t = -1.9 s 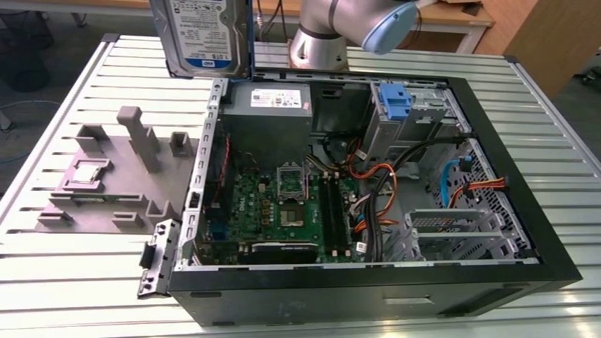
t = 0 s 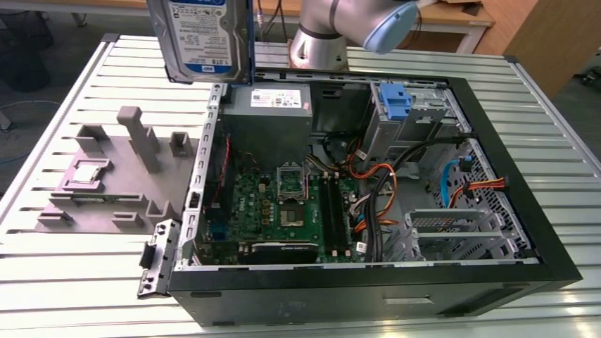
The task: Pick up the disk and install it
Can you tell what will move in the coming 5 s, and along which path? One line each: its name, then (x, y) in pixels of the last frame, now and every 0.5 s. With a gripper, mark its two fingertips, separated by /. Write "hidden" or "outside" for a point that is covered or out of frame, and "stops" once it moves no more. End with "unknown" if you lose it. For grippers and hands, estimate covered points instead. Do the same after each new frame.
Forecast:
hard disk in blue caddy: (201, 26) (199, 34) (202, 38) (208, 40) (208, 40) (210, 41) (213, 41) (215, 41) (218, 42) stops
gripper: outside/(160, 1) outside/(156, 10) (165, 2)/(159, 16) (173, 4)/(166, 17) (173, 4)/(167, 18) (175, 4)/(169, 18) (177, 4)/(170, 18) (181, 4)/(175, 18) (184, 5)/(179, 18) stops

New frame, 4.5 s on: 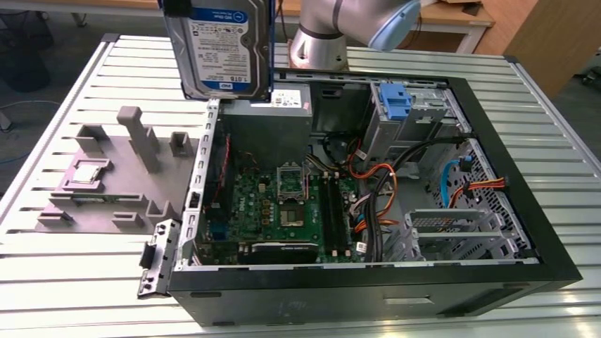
hard disk in blue caddy: (220, 42) (220, 44) (223, 44) (227, 45) (233, 45) (238, 46) (248, 46) (264, 48) (273, 49) (277, 54) (286, 60)
gripper: (186, 5)/(180, 19) (186, 7)/(180, 20) (187, 7)/(182, 21) (193, 8)/(188, 21) (200, 8)/(195, 22) (206, 8)/(202, 22) (216, 9)/(212, 23) (232, 10)/(229, 23) (242, 11)/(239, 25) (242, 19)/(239, 33) (251, 26)/(248, 41)

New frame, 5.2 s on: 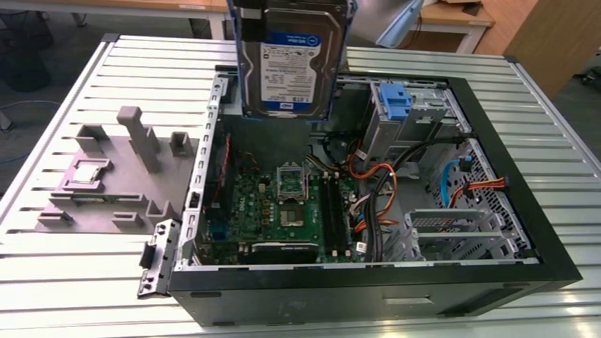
hard disk in blue caddy: (289, 63) (310, 64) (327, 66) (332, 67) (333, 68) (334, 69) stops
gripper: (259, 27)/(257, 42) (280, 29)/(279, 44) (296, 31)/(296, 46) (302, 33)/(303, 48) (302, 34)/(303, 48) (302, 34)/(303, 49) stops

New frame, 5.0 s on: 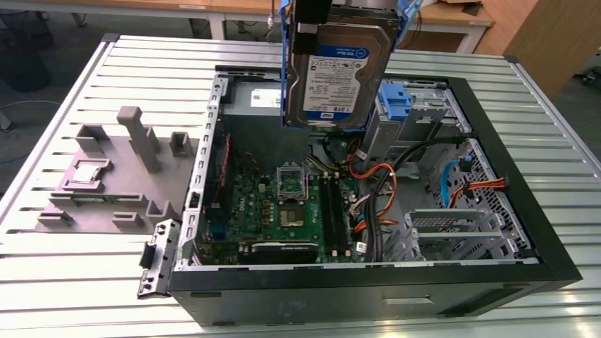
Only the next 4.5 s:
hard disk in blue caddy: (334, 73) (335, 75) (336, 77) (336, 79) (337, 80) (337, 81) (337, 84) (339, 90) (343, 94) (348, 97)
gripper: (303, 38)/(304, 53) (303, 38)/(304, 54) (303, 41)/(304, 57) (304, 45)/(305, 61) (304, 48)/(305, 65) (304, 48)/(305, 64) (305, 47)/(306, 64) (306, 56)/(307, 73) (307, 63)/(308, 81) (314, 64)/(316, 82)

